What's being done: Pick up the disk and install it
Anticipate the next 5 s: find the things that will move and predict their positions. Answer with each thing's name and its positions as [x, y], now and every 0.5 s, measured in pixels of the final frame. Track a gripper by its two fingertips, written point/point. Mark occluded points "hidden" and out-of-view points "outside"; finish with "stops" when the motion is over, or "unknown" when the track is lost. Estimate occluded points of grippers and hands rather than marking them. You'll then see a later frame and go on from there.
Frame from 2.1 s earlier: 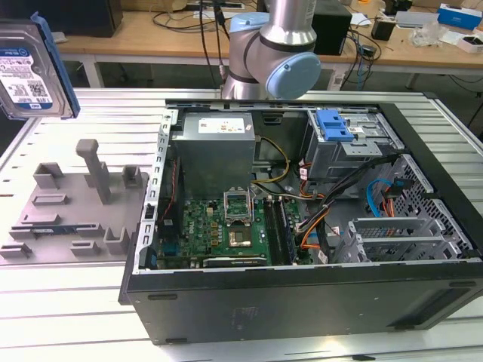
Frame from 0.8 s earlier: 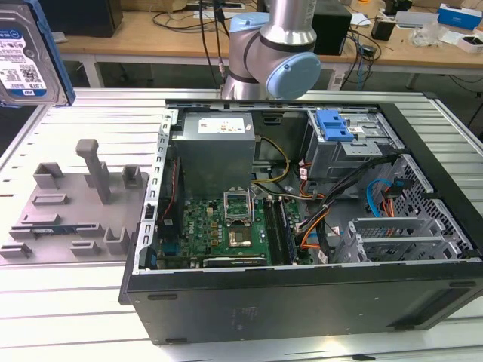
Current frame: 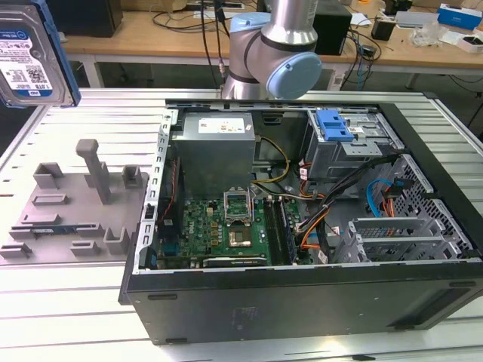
hard disk in blue caddy: [23, 54] [33, 58] [43, 62] [52, 66] [62, 71] [81, 75] [104, 80] [127, 85] [146, 90] [165, 95] [185, 100]
gripper: outside outside outside [7, 32]/outside [27, 39]/[18, 49] [52, 45]/[44, 56] [73, 48]/[66, 59] [103, 53]/[98, 65] [122, 58]/[117, 70] [141, 63]/[137, 75] [160, 69]/[157, 82]

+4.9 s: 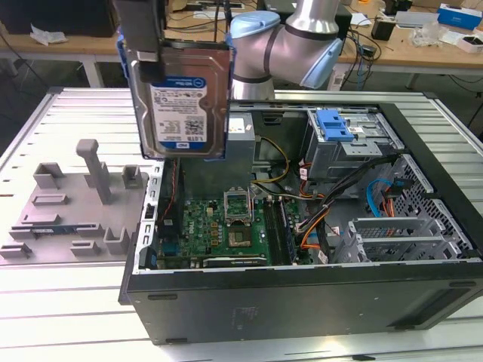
hard disk in blue caddy: [180, 99] [206, 107] [232, 115] [258, 123] [288, 132] [315, 140] stops
gripper: [155, 67]/[152, 80] [178, 75]/[176, 88] [201, 82]/[201, 96] [229, 90]/[230, 106] [260, 99]/[264, 116] [289, 106]/[295, 124] stops

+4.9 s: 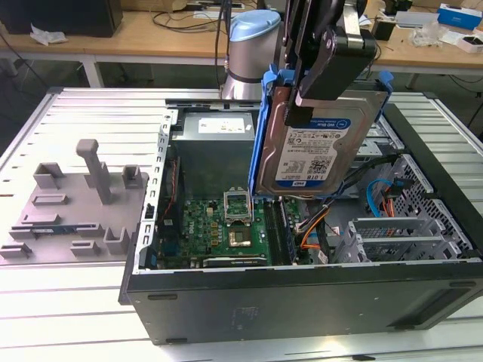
hard disk in blue caddy: [315, 137] [317, 137] [325, 138] [341, 140] [357, 141] [372, 143] [391, 146] [413, 150] [432, 152] [448, 155] [450, 155]
gripper: [289, 103]/[294, 121] [289, 104]/[295, 121] [294, 105]/[300, 123] [317, 108]/[324, 126] [335, 110]/[343, 128] [350, 112]/[359, 131] [367, 115]/[377, 134] [392, 120]/[404, 139] [411, 122]/[424, 141] [429, 125]/[443, 144] [429, 125]/[443, 144]

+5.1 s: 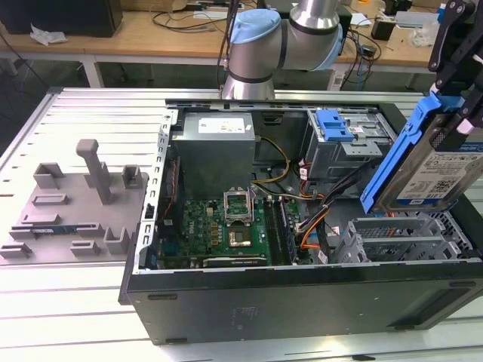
hard disk in blue caddy: [450, 155] [450, 155] [449, 157] [448, 159] [446, 162] [444, 165] [443, 167] [441, 170] [440, 173] [439, 176] [438, 179]
gripper: [429, 125]/[443, 144] [429, 125]/[443, 144] [429, 126]/[442, 145] [428, 130]/[442, 149] [425, 133]/[439, 152] [424, 135]/[437, 154] [423, 138]/[436, 157] [422, 141]/[435, 160] [422, 145]/[434, 165] [421, 148]/[433, 167] [419, 151]/[432, 170]

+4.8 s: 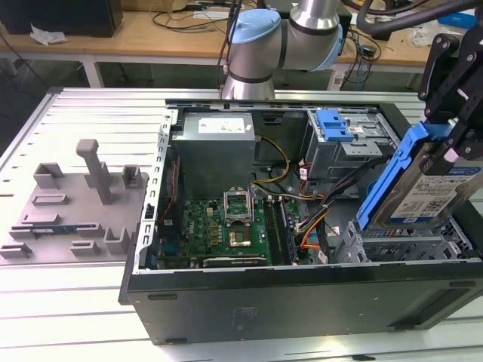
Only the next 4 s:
hard disk in blue caddy: [438, 178] [437, 181] [434, 185] [431, 190] [426, 197] [420, 205] [409, 219] [397, 232] [385, 246]
gripper: [420, 150]/[432, 169] [419, 153]/[431, 172] [417, 157]/[429, 176] [413, 163]/[424, 182] [409, 169]/[420, 188] [404, 177]/[415, 196] [401, 182]/[411, 201] [398, 187]/[408, 206] [397, 188]/[408, 208]

